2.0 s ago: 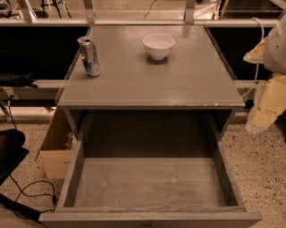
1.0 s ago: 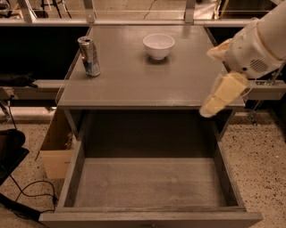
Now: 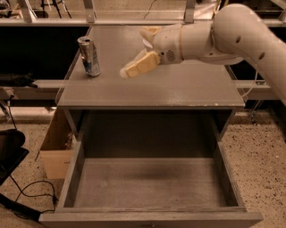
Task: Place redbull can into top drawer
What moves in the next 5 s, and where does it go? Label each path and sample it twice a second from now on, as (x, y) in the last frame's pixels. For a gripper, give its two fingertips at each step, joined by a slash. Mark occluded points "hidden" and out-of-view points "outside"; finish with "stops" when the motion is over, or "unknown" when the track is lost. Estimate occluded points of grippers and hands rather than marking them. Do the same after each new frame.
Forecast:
Red Bull can: (89, 57) (89, 57) (89, 57) (89, 57) (89, 57) (89, 57) (89, 57) (89, 56) (89, 55) (89, 54) (89, 49)
robot gripper: (122, 73)/(140, 31) (118, 75)/(135, 33) (105, 76)/(122, 37) (90, 76)/(105, 40) (77, 71)/(88, 38) (74, 65)/(86, 37) (72, 60)/(85, 37) (74, 56)/(84, 37) (75, 52)/(84, 37) (75, 50)/(84, 35) (73, 45)/(84, 29)

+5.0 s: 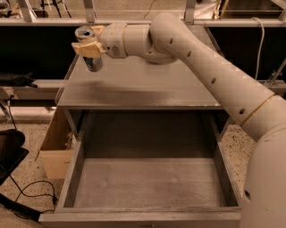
Red Bull can: (89, 49) (90, 49) (94, 48) (111, 56) (119, 74) (123, 97) (127, 119) (127, 133) (128, 142) (129, 150) (131, 156)
robot gripper: (73, 45)/(84, 29) (73, 46)/(84, 29) (76, 45)/(88, 27) (90, 53)/(105, 33) (98, 71)/(114, 51) (104, 93)/(118, 75) (109, 116)/(122, 99) (110, 131)/(122, 115) (113, 142)/(121, 125) (116, 151)/(121, 134) (118, 158)/(122, 142)

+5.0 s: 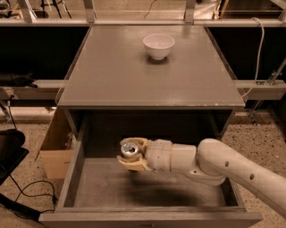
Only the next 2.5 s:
Red Bull can: (131, 156) (133, 161) (132, 161) (132, 163) (135, 167) (135, 167)
robot gripper: (118, 158)/(122, 142) (120, 163)/(122, 146) (118, 165)/(122, 146) (118, 171)/(125, 141) (119, 187)/(135, 130) (125, 187)/(137, 126)

